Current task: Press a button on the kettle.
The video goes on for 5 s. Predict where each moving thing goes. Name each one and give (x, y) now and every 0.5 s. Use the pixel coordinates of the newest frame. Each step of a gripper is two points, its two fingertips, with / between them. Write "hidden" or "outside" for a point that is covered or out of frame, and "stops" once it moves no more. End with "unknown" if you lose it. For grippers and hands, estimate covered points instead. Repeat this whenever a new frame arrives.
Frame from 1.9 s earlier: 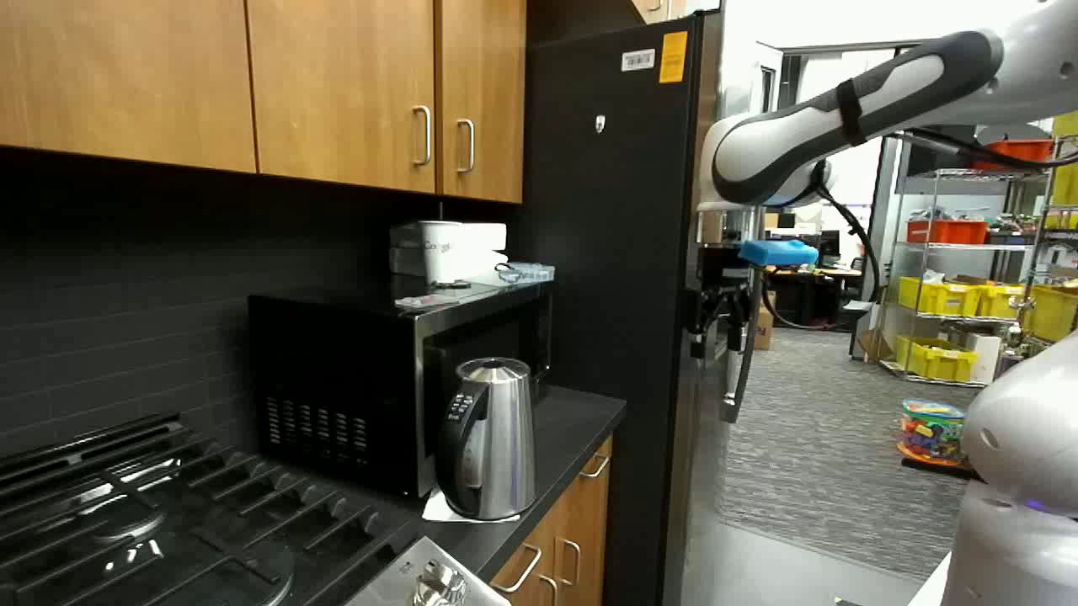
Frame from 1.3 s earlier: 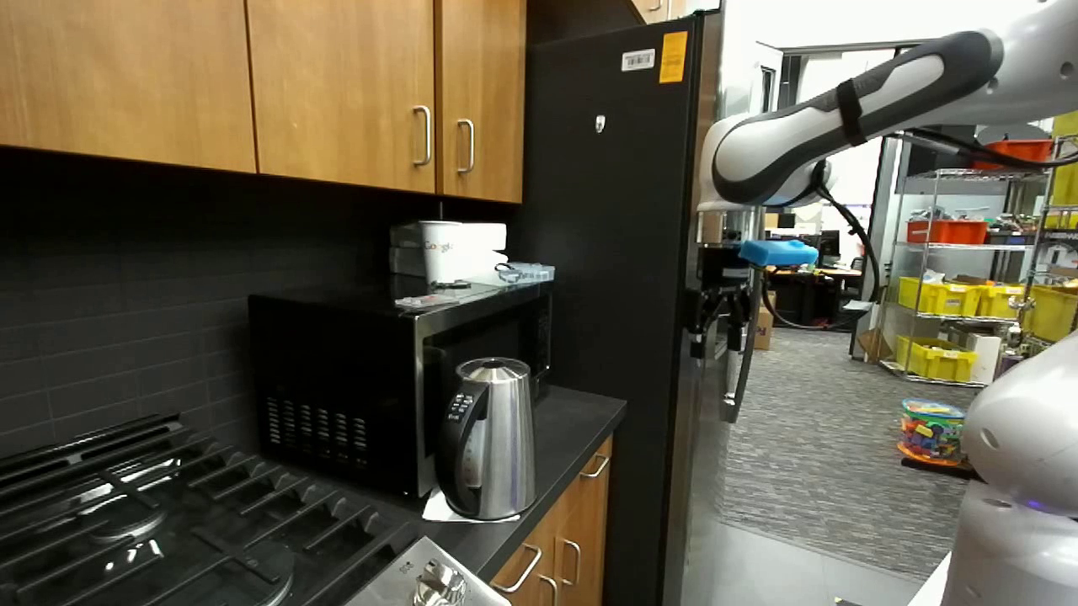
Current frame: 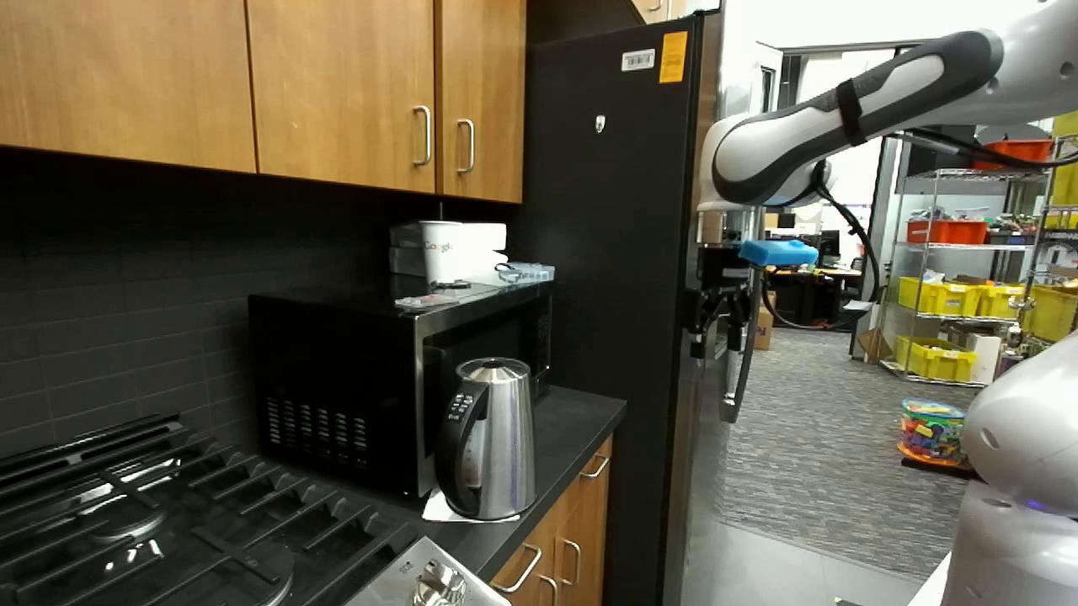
gripper: (731, 350)/(699, 357) (731, 350)/(699, 357) (731, 352)/(699, 359) (729, 394)/(704, 408) (712, 415)/(704, 430) (720, 426)/(728, 434) (699, 412)/(699, 412) (670, 397)/(669, 397) (580, 367)/(580, 367) (545, 336)/(545, 336) (508, 317)/(507, 317)

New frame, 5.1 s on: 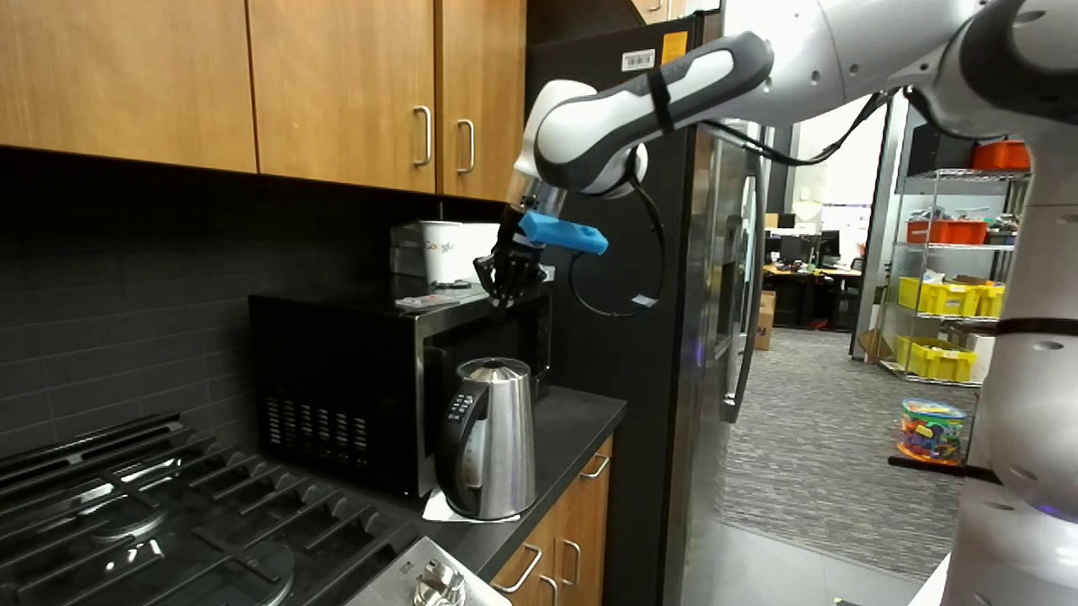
gripper: (496, 318)/(495, 318) (461, 308)/(460, 308) (485, 287)/(484, 287) (476, 299)/(475, 299) (479, 316)/(478, 316) (487, 307)/(487, 307) (483, 325)/(482, 325) (523, 331)/(522, 331) (506, 348)/(506, 348) (499, 342)/(499, 342) (490, 339)/(490, 339)

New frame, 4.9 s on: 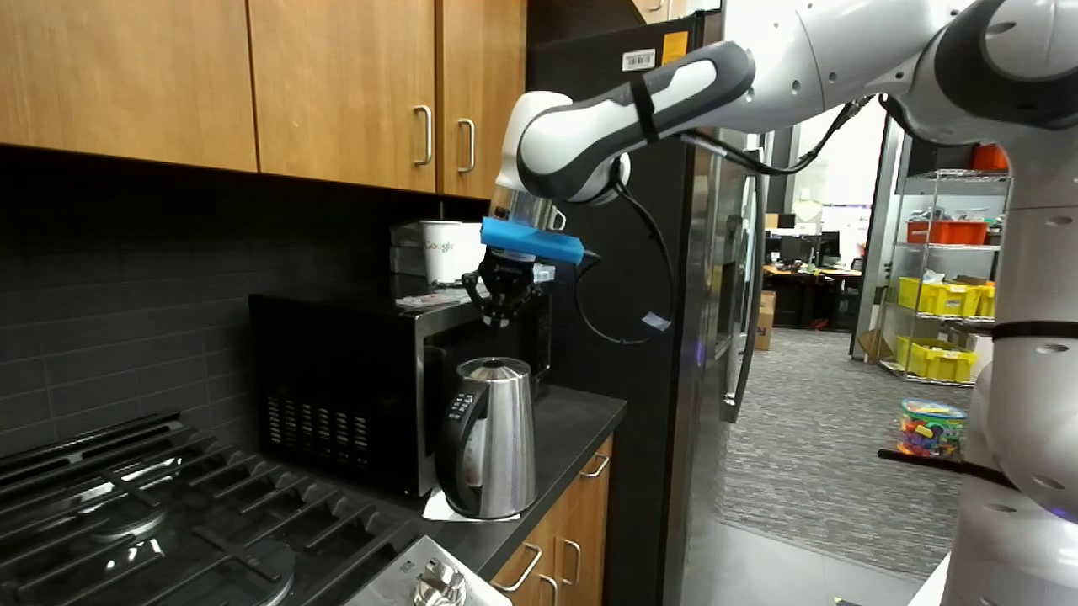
gripper: (493, 338)/(492, 338) (480, 352)/(480, 352) (483, 362)/(483, 362) (485, 365)/(485, 365) (480, 369)/(480, 369) (473, 374)/(472, 374) (466, 388)/(465, 388) (458, 398)/(457, 398) (459, 395)/(458, 395) (459, 396)/(458, 396) (467, 406)/(467, 406)

